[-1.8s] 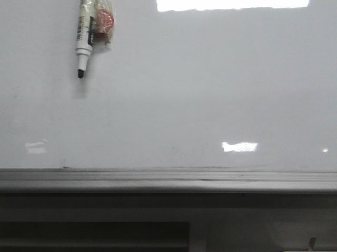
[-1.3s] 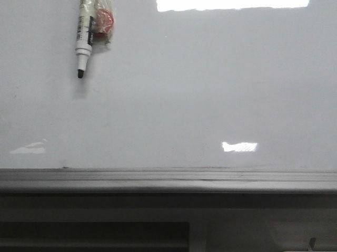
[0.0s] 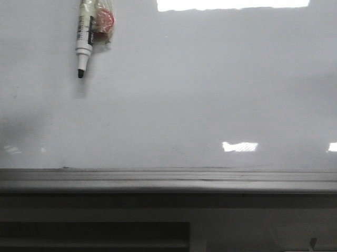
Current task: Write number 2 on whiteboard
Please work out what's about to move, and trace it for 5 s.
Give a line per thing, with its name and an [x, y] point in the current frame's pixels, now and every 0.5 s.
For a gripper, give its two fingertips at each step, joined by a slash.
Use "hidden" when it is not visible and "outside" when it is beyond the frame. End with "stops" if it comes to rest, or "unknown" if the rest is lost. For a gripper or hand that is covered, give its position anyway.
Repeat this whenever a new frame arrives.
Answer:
black-tipped marker with taped red magnet: [90, 27] [92, 28] [95, 29] [100, 17] [124, 20] [162, 35] [166, 29] [160, 32] [167, 2] hidden [229, 12]
left gripper: outside outside [118, 26]/[89, 47] [106, 26]/[92, 32] [122, 37]/[110, 36] [150, 68]/[139, 60] [154, 60]/[142, 53] [157, 46]/[142, 38] outside outside outside

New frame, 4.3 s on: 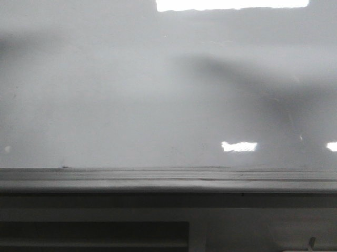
black-tipped marker with taped red magnet: hidden [221, 2] [240, 25] [258, 48] [269, 67] [294, 52] [201, 25] [138, 9] [132, 10] [134, 12] hidden
right gripper: outside outside outside [290, 29]/[303, 42] [282, 41]/[295, 54] outside outside outside outside outside outside

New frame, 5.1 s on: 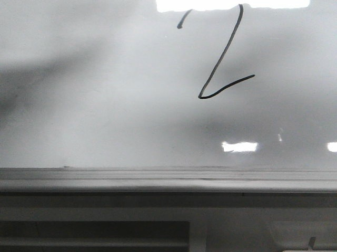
black-tipped marker with taped red magnet: hidden [76, 16] [104, 20] [103, 24] stops
left gripper: outside [81, 17]/[64, 27] [112, 23]/[95, 31] outside outside outside outside outside outside outside outside

